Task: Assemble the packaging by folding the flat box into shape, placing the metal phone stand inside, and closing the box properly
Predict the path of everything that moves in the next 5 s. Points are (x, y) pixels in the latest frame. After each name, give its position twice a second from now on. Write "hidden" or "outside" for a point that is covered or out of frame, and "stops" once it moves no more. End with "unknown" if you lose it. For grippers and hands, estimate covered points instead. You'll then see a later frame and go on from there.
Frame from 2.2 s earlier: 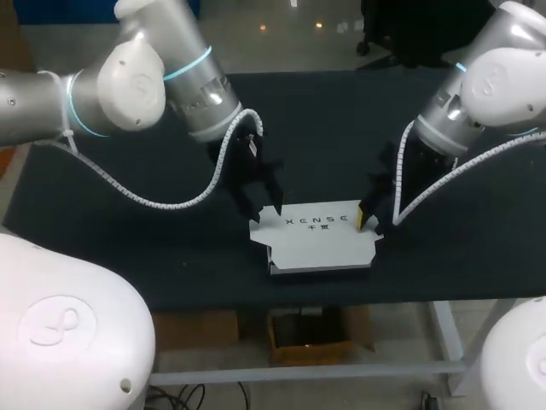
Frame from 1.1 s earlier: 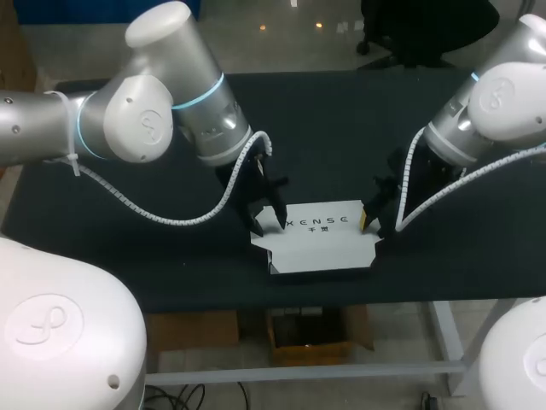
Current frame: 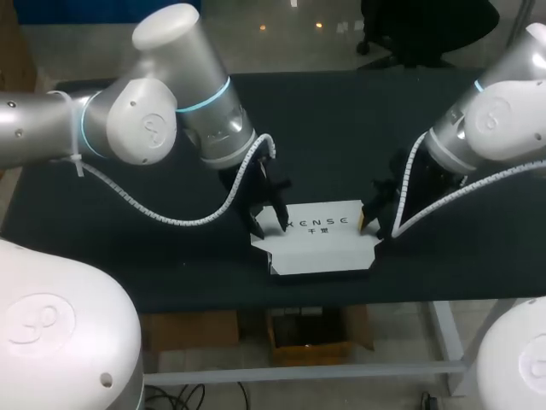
robot's left gripper: (271, 226) (271, 226) (271, 226) (269, 225) (267, 228) (269, 233) (269, 236) stops
robot's right gripper: (376, 230) (376, 227) (376, 227) (375, 227) (372, 227) (370, 230) (371, 233) (370, 235) (368, 235) stops

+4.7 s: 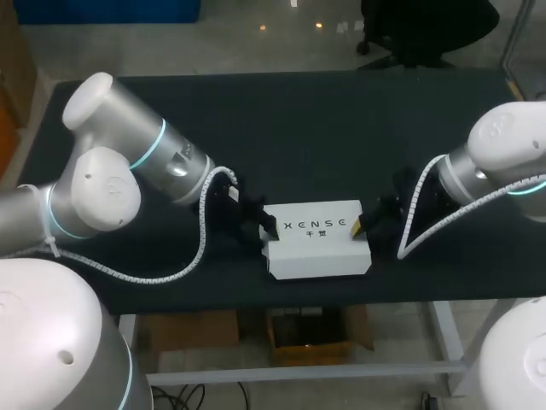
robot's left gripper: (265, 237) (266, 236) (266, 236) (267, 236) (268, 234) (269, 232) (268, 231) (268, 227) (269, 224) (268, 222) (268, 218)
robot's right gripper: (367, 238) (366, 237) (366, 239) (366, 239) (367, 237) (367, 234) (366, 231) (366, 228) (366, 226) (365, 224) (364, 220)

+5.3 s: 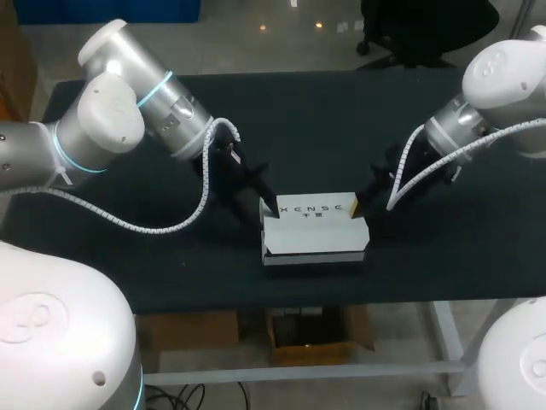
robot's left gripper: (267, 216) (267, 215) (267, 215) (266, 214) (265, 213) (266, 211) (267, 209) (265, 206) stops
robot's right gripper: (363, 218) (363, 215) (362, 215) (360, 215) (359, 213) (360, 212) (360, 210) (358, 207) (356, 199) (353, 200) (353, 204)

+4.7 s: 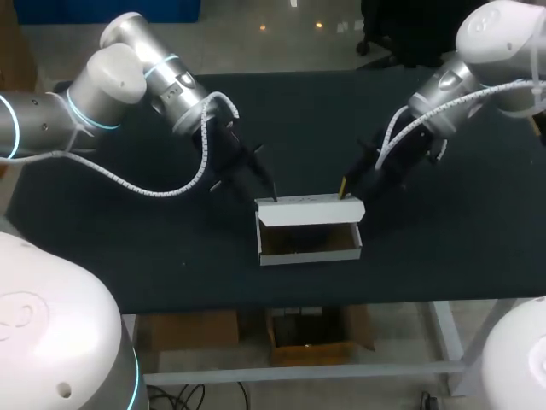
robot's left gripper: (266, 200) (265, 206) (264, 210) (263, 210) (261, 209) (255, 204) (257, 199) (263, 195) (275, 186) (278, 186) (284, 194)
robot's right gripper: (353, 201) (353, 206) (354, 212) (355, 214) (355, 214) (353, 213) stops

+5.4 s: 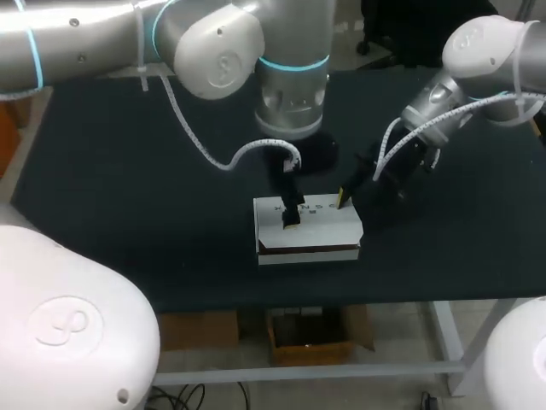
robot's left gripper: (284, 203) (285, 211) (281, 212) (284, 215) (282, 217) (282, 220) (283, 223) (283, 221) (283, 220) (281, 224) (282, 226)

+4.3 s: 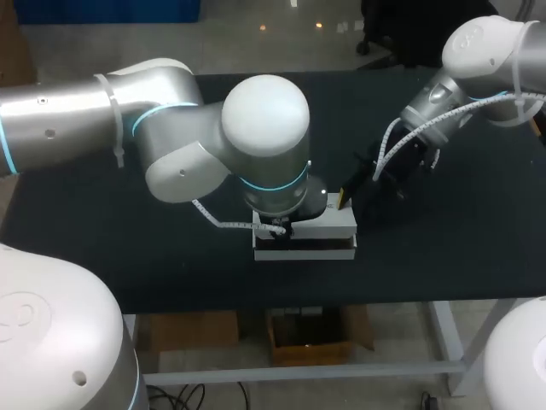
robot's left gripper: (281, 222) (281, 225) (283, 228) (284, 231) (285, 234) stops
robot's right gripper: (352, 211) (352, 211) (352, 211) (352, 211) (352, 211) (352, 211) (357, 211) (364, 215) (355, 222) (353, 228) (353, 229)

